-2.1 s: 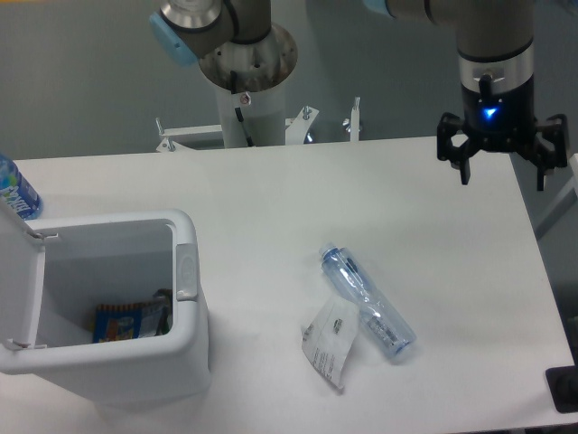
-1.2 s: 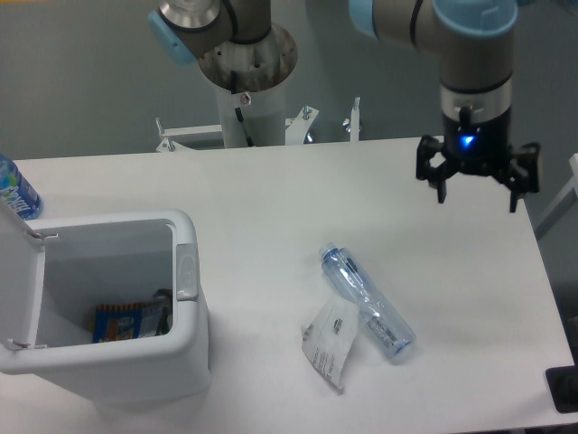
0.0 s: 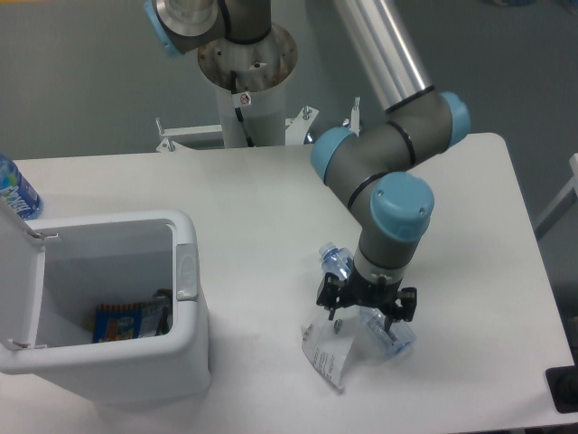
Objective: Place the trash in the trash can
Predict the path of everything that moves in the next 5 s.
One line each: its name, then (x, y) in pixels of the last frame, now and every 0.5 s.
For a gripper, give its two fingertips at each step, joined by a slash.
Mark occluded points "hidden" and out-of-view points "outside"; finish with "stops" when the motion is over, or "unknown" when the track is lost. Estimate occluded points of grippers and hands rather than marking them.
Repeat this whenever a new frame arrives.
white plastic wrapper: (331, 342) (328, 345) (330, 356) (340, 371) (361, 360) (322, 329) (247, 319) (167, 317) (138, 319) stops
gripper: (383, 325)/(332, 316) (348, 333)/(339, 331) (343, 330)/(343, 330) (341, 338)/(341, 338) (372, 332)/(372, 332) (351, 291)/(351, 291) (205, 255)/(205, 255) (105, 250)/(105, 250) (143, 249)/(63, 222) (387, 246)/(319, 251) (475, 255)/(416, 272)

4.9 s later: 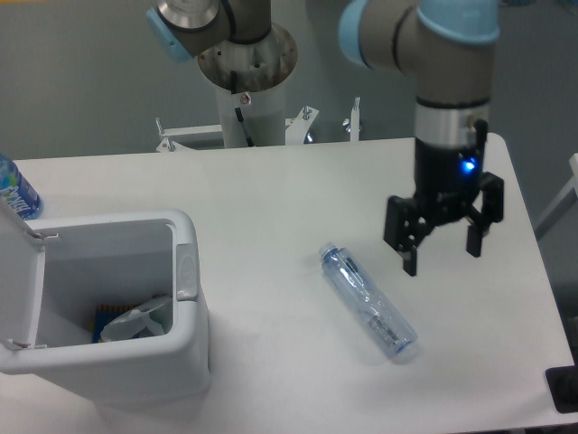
clear plastic bottle: (368, 302) (368, 302) (368, 302) (368, 302) (368, 302) (368, 302) (367, 301) (375, 296) (384, 297) (395, 294) (406, 291)
gripper: (473, 251)/(414, 269) (487, 286)/(433, 302) (477, 305)/(428, 322) (442, 314)/(397, 331) (423, 323)/(380, 343) (415, 328)/(373, 347) (409, 332)/(379, 346) (410, 332)/(381, 345) (420, 336)/(390, 349) (434, 341)/(402, 354) (452, 344)/(418, 355)

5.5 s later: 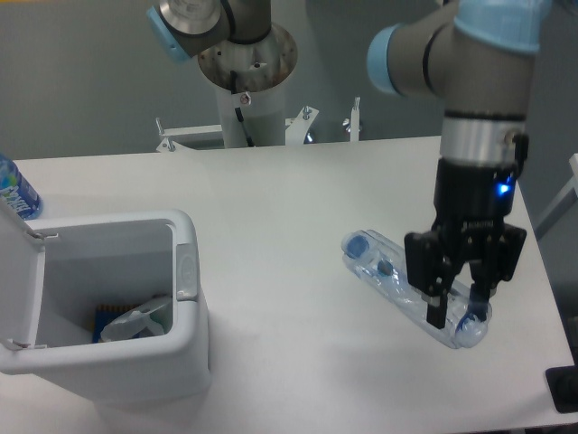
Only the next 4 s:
clear plastic bottle: (416, 288) (310, 285) (204, 282) (122, 282) (118, 293) (88, 305) stops
gripper: (478, 316)/(439, 323) (424, 303)/(373, 302) (279, 298)/(217, 287) (125, 312)/(62, 293) (133, 317)/(35, 286) (220, 311)/(119, 288) (408, 293)/(322, 294) (460, 228)/(383, 235) (451, 187)/(382, 182)

